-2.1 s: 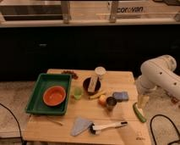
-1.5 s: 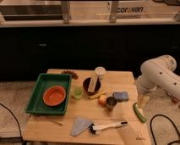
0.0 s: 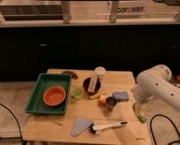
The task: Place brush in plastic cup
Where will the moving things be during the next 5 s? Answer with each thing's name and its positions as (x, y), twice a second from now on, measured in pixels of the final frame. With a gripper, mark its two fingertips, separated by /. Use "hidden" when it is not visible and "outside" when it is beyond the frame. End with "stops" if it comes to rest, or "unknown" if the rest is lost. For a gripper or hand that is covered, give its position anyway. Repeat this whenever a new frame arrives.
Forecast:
robot's right gripper: (138, 113)/(131, 92) (134, 120)/(127, 98) (130, 125)/(122, 103) (128, 128)/(121, 106) (126, 131)/(119, 109) (125, 132)/(117, 111) (124, 132)/(116, 111) (123, 133)/(115, 112) (122, 133)/(114, 113) (122, 133)/(113, 113) (120, 132)/(113, 114)

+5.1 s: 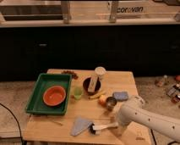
white dish brush with black bristles: (108, 128) (108, 128) (108, 128) (109, 126) (109, 123) (110, 118) (109, 113) (106, 108) (101, 102) (99, 96) (98, 91)
robot's right gripper: (120, 132)/(113, 114) (118, 126)/(115, 120) (118, 122)/(117, 120) (119, 119)/(118, 117) (119, 117)/(117, 113) (118, 112)/(117, 110) (116, 107)/(115, 105) (112, 101)/(111, 100) (108, 96)/(107, 95) (104, 90)/(103, 89) (105, 84)/(103, 83)

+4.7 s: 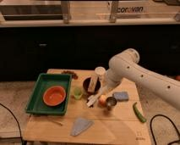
white dish brush with black bristles: (99, 94) (97, 89) (95, 84) (94, 82) (91, 82) (83, 82) (77, 82) (74, 83) (73, 85) (74, 86) (75, 88)
robot's right gripper: (105, 88)/(104, 86) (104, 82)/(103, 80) (102, 78)/(101, 77) (101, 76)/(100, 74) (98, 75)/(97, 73) (90, 75)/(88, 74) (86, 76)/(85, 75) (83, 78)/(82, 77) (81, 81)/(80, 80) (83, 83)/(81, 80) (88, 87)/(78, 77)

